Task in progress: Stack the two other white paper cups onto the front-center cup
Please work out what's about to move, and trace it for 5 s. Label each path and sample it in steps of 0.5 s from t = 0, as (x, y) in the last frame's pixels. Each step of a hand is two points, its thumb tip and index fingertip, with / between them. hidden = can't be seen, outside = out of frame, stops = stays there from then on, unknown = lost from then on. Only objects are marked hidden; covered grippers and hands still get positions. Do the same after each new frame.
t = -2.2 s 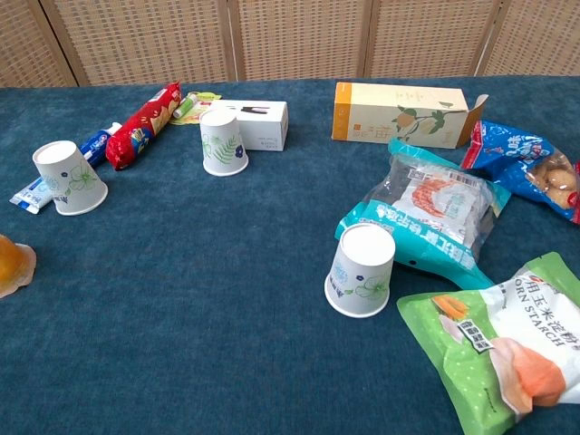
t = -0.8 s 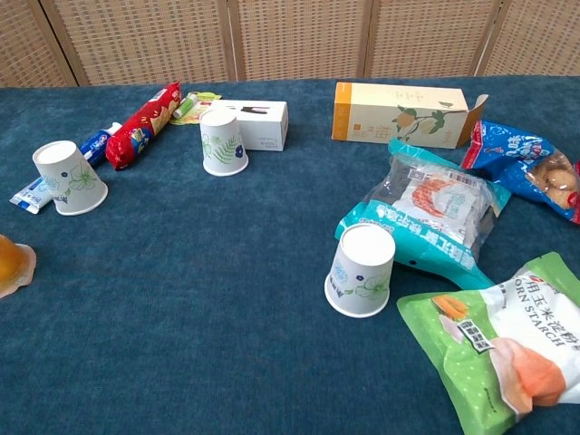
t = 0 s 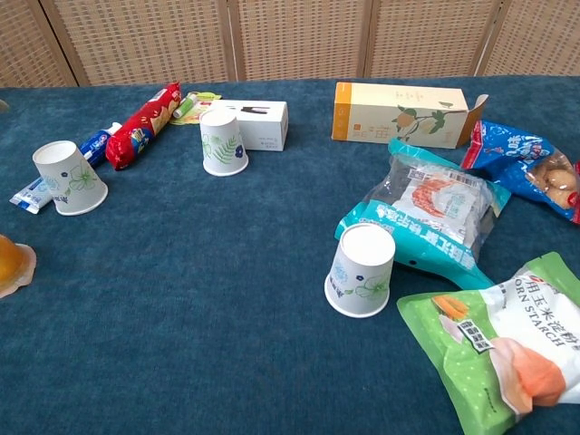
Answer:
white paper cup with green flower print: (71, 178) (71, 178) (71, 177) (73, 174) (76, 168) (88, 143) (140, 143) (226, 174) (298, 196) (343, 210) (354, 214)
five-fingered robot hand: (0, 172)/(7, 108) (36, 180)/(66, 125) (62, 183)/(87, 139) (64, 179)/(88, 148) (66, 171)/(90, 144) (71, 147)/(106, 114) (116, 149)/(168, 107) (199, 179)/(258, 137) (275, 200)/(330, 163) (325, 213)/(375, 181) (337, 217)/(386, 185)

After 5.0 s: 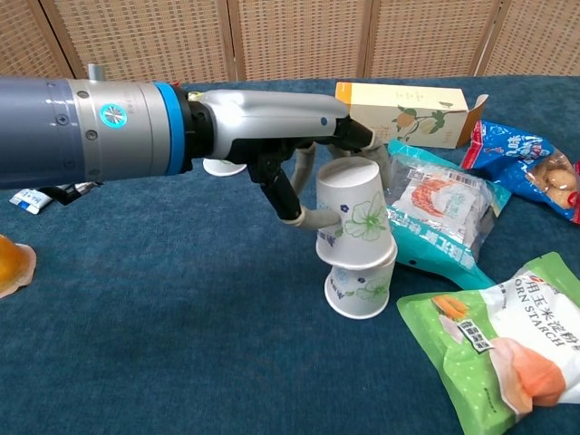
white paper cup with green flower print: (354, 214) (350, 241) (351, 273) stops
white paper cup with green fern print: (223, 142) (223, 142) hidden (223, 142) (223, 142) (223, 142) (223, 142) (221, 144) (219, 141) (228, 129) (267, 135)
white paper cup with green flower print: (361, 272) (351, 278) stops
five-fingered robot hand: (338, 217)/(387, 185) (329, 246)/(382, 209) (286, 227)/(357, 165) (188, 173)/(246, 111) (158, 147)/(204, 92) (190, 141)/(227, 92) (219, 141)/(250, 96) (223, 143)/(247, 109) (220, 137)/(238, 119) (226, 122)/(248, 105) (261, 125)/(292, 106)

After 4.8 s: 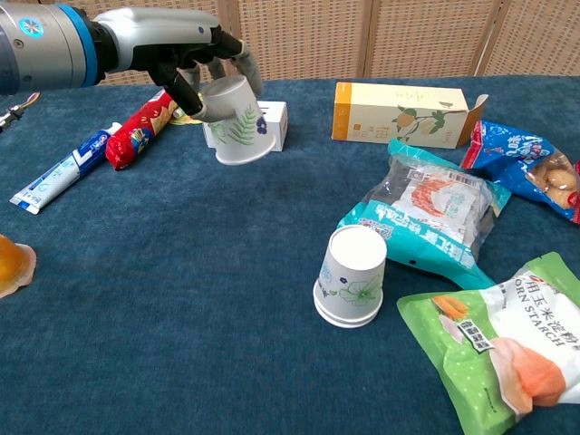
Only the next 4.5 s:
white paper cup with green fern print: (237, 121) (307, 158) (351, 195) (360, 220) (351, 244) (352, 261) stops
five-fingered robot hand: (233, 111)/(259, 94) (299, 148)/(337, 126) (345, 187)/(388, 166) (351, 213)/(398, 190) (322, 242)/(382, 211) (298, 221)/(361, 184) (215, 159)/(273, 109) (35, 130)/(90, 65) outside outside

